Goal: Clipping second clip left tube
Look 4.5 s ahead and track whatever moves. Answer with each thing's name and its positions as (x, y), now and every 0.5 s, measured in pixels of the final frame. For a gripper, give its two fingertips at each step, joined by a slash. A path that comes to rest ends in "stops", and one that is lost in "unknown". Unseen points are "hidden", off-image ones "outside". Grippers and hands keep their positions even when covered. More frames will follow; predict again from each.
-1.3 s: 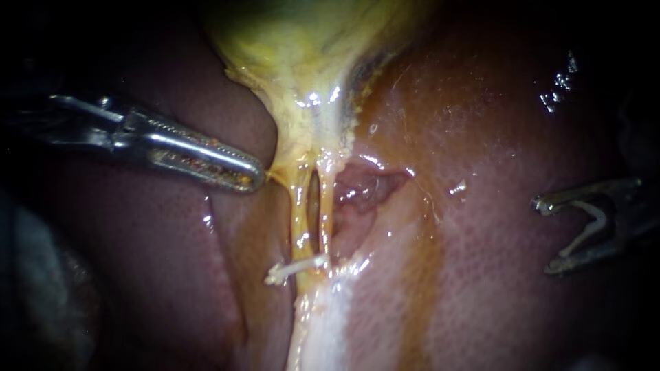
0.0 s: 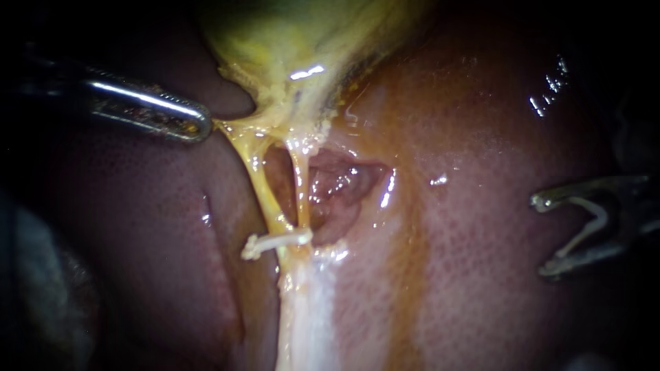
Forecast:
white surgical clip: (579, 227) (456, 231) (388, 230) (355, 225) (322, 220) (295, 237) (268, 260) (252, 272) (249, 269) (246, 267)
yellow tube (cystic duct): (263, 191) (263, 191) (263, 191) (264, 192) (264, 193) (258, 198) (251, 205) stops
right gripper: (533, 201)/(541, 272) (411, 209)/(413, 283) (346, 210)/(343, 280) (321, 206)/(311, 267) (295, 202)/(280, 254) (263, 219)/(249, 272) (230, 241)/(218, 299) (209, 257)/(199, 308) (206, 262)/(200, 291) (203, 266)/(201, 278)

